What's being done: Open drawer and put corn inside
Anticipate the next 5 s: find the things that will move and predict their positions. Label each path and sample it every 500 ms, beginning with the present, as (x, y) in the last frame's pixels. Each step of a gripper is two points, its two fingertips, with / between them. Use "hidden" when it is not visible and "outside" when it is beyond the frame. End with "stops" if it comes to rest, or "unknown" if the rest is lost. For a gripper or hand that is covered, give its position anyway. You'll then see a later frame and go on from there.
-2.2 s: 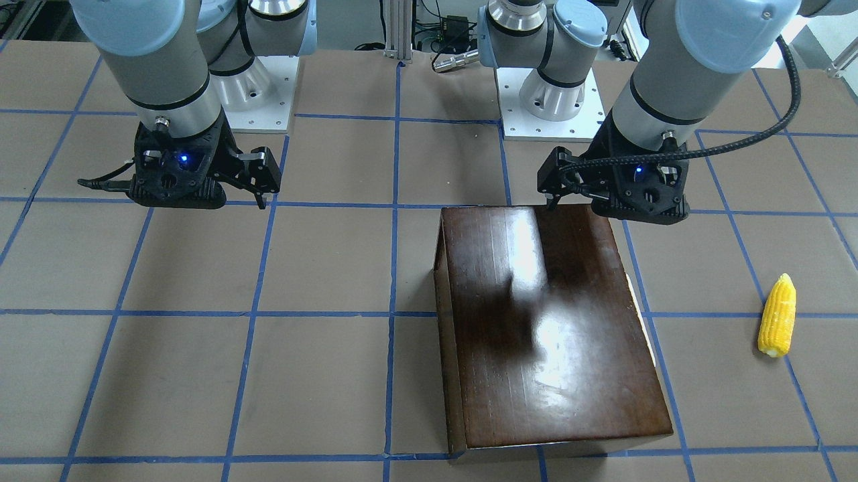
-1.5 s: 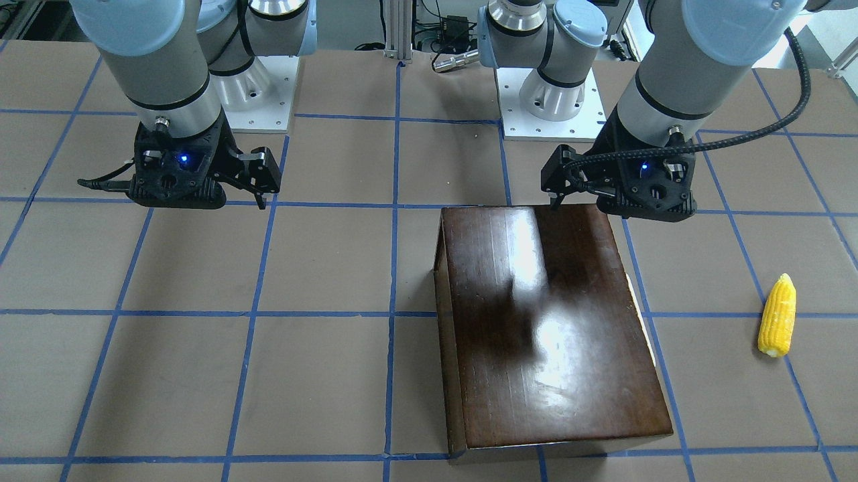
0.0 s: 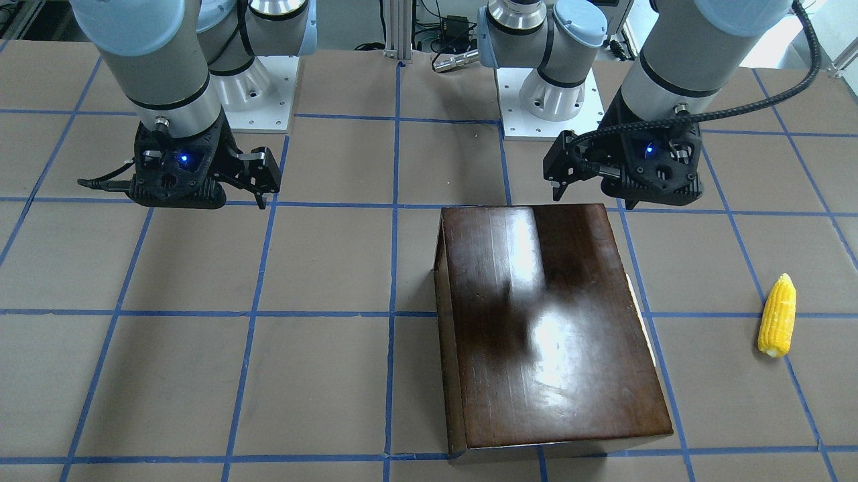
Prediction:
robot's left gripper: (622, 205)/(557, 197) (624, 204)/(559, 196) (662, 210)/(597, 206) (732, 222)/(668, 218) (776, 247)/(719, 236) (753, 282)/(705, 268) (716, 295)/(673, 282) (689, 307)/(650, 293) (671, 320)/(634, 306) (665, 325)/(628, 312) (661, 326)/(625, 313)

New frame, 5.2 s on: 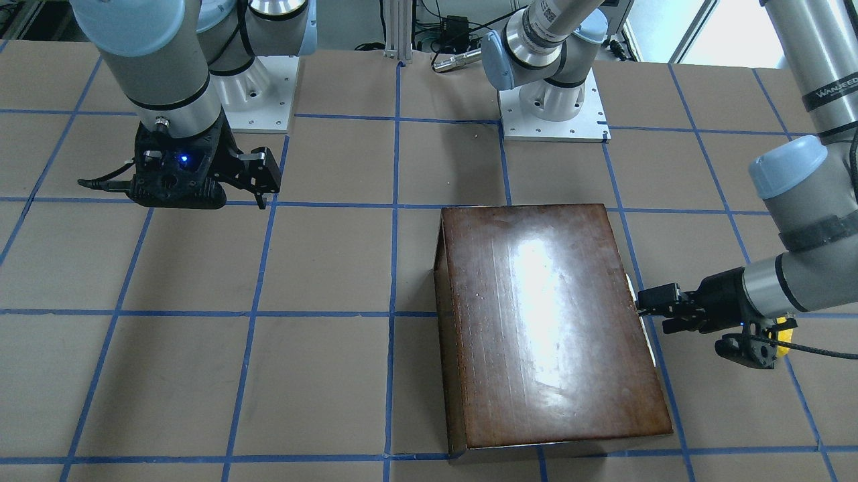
wooden drawer with white handle: (563, 324) (568, 324) (573, 324) (579, 324) (587, 324) (594, 324) (605, 324) (618, 324) (638, 324) (649, 324) (656, 324)
robot's left gripper: (660, 327)/(624, 313) (667, 330)/(630, 316) (675, 327)/(638, 314) (687, 330)/(649, 317) (700, 334)/(659, 318) (706, 336)/(665, 320) (716, 339)/(675, 322) (729, 337)/(688, 320) (749, 336)/(707, 318) (763, 336)/(722, 317) (772, 339)/(730, 318)

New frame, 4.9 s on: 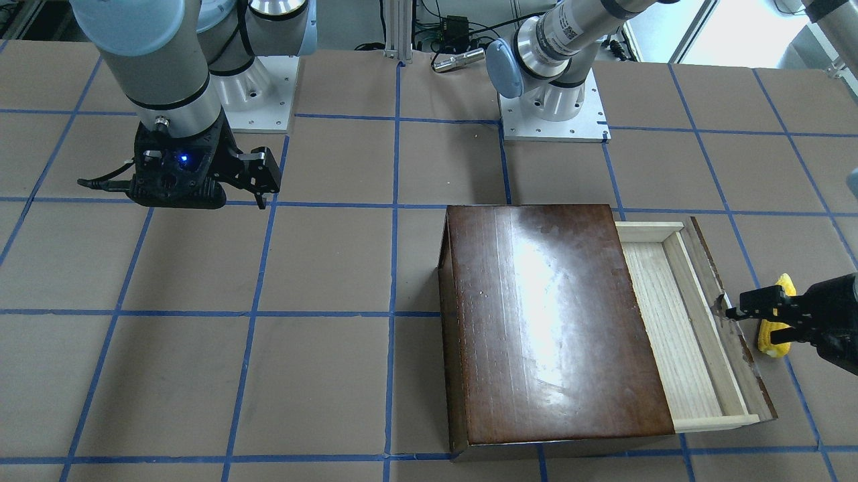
yellow corn cob: (776, 316) (776, 316) (776, 316) (776, 316) (776, 316) (776, 316) (778, 316) (782, 315) (799, 307) (826, 294) (804, 290)
robot's left gripper: (771, 339)/(730, 318) (786, 331)/(743, 310) (829, 317)/(786, 291) (835, 324)/(793, 294) (817, 333)/(778, 302) (804, 332)/(766, 302) (796, 330)/(763, 303) (787, 323)/(771, 310) (809, 314)/(798, 306) (836, 300)/(823, 293) (823, 288)/(809, 285)

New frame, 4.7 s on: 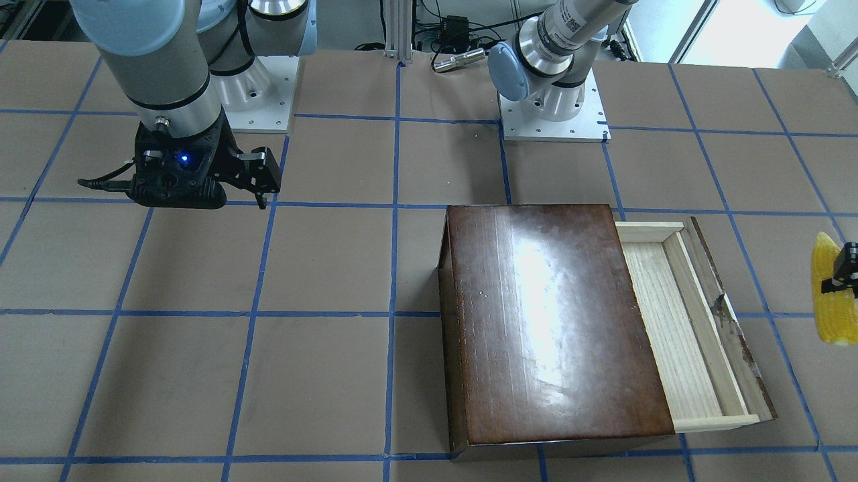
yellow corn cob: (834, 291) (790, 290) (747, 289) (710, 292) (692, 308) (685, 311) (677, 313) stops
robot's left gripper: (836, 295)/(823, 290) (809, 286)/(795, 284) (745, 285)/(731, 284) (710, 296)/(696, 295) (693, 313)/(680, 312) (693, 319)/(672, 317) (714, 317)/(666, 314) (722, 300)/(668, 296) (669, 273)/(607, 266) (594, 238)/(529, 230) (587, 219)/(523, 211)

